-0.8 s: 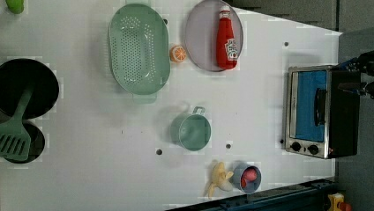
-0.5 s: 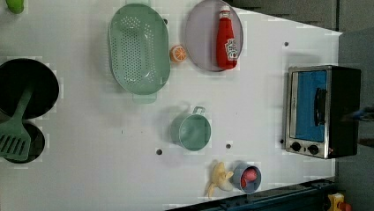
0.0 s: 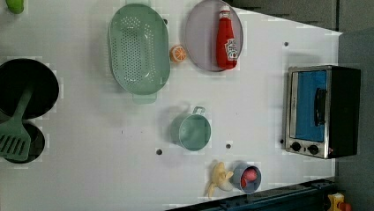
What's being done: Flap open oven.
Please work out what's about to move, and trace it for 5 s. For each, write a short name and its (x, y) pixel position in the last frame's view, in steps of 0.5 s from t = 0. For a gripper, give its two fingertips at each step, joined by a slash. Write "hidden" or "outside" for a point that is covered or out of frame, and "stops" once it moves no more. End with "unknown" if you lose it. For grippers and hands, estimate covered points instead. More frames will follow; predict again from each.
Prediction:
blue oven door with black handle: (310, 106) (310, 106) (310, 106) (310, 106) (310, 106) (310, 106) (310, 106) (308, 106) (299, 106) (286, 105) (278, 105)
robot gripper: outside (361, 121)/(363, 123) (361, 119)/(363, 121) (362, 117)/(363, 119) (335, 110)/(339, 111) (327, 110)/(328, 111) (321, 110)/(320, 111) (313, 109)/(313, 110) (293, 108)/(295, 109) (268, 107)/(272, 109) (257, 107)/(264, 108)

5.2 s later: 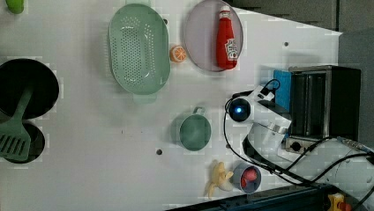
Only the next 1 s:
robot gripper: (256, 107)/(264, 108) (269, 89)/(274, 95) (306, 83)/(311, 85)

